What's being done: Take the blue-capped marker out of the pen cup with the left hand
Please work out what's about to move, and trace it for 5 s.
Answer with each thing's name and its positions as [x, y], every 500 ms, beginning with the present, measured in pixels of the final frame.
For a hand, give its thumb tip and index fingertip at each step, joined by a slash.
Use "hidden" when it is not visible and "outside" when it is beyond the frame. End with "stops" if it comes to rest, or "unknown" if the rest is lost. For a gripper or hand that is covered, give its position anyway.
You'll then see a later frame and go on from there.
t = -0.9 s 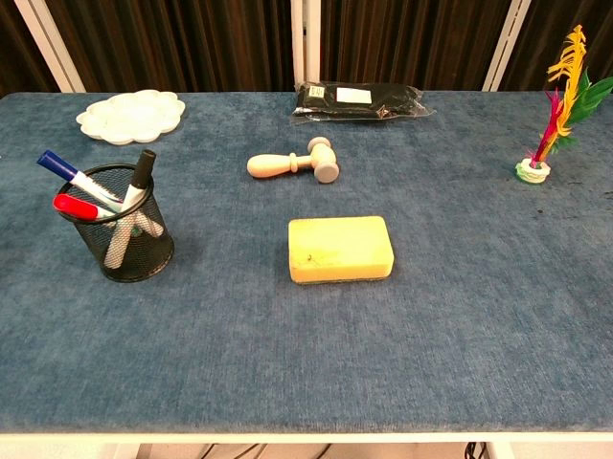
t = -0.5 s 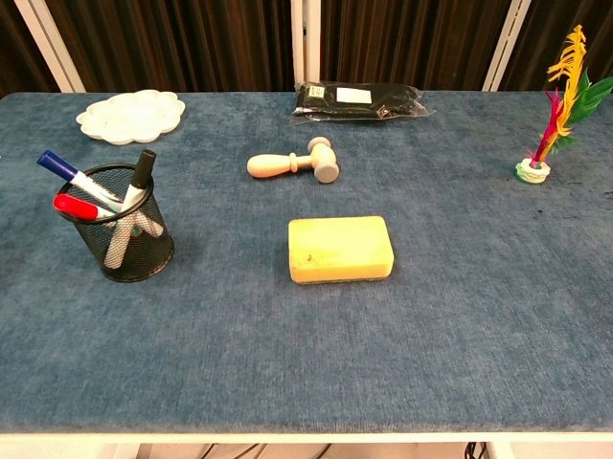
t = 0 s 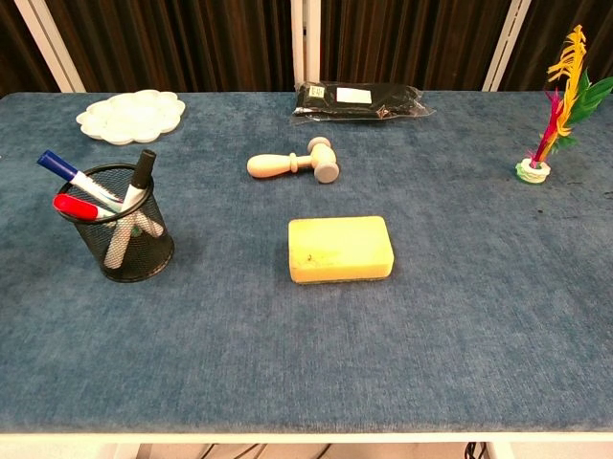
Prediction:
blue-capped marker: [102, 194] [102, 194] [102, 194] [102, 194] [102, 194] [103, 193] [105, 194] [102, 190] [75, 145] [63, 85] [117, 87]
left robot hand: outside outside [27, 179]/[73, 131] [40, 180]/[76, 141] [53, 174]/[68, 150] [61, 168]/[70, 152] [63, 171]/[68, 155] [61, 169]/[65, 153] [12, 116]/[18, 98] outside [115, 78]/[117, 62]

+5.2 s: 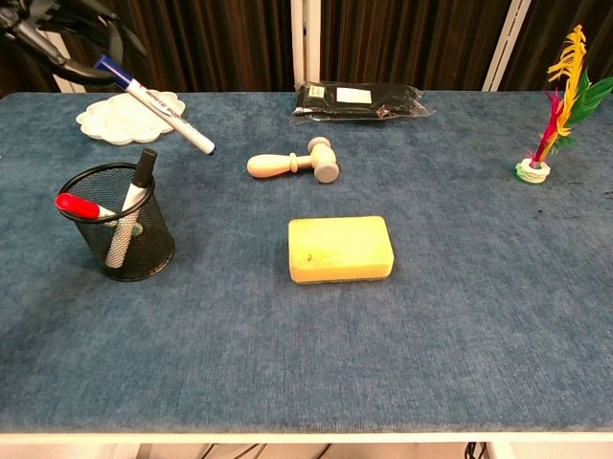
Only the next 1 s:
blue-capped marker: [156, 105] [143, 155] [131, 186]
left robot hand: [115, 78]/[117, 62] [105, 105]/[125, 88] [14, 77]/[34, 11]

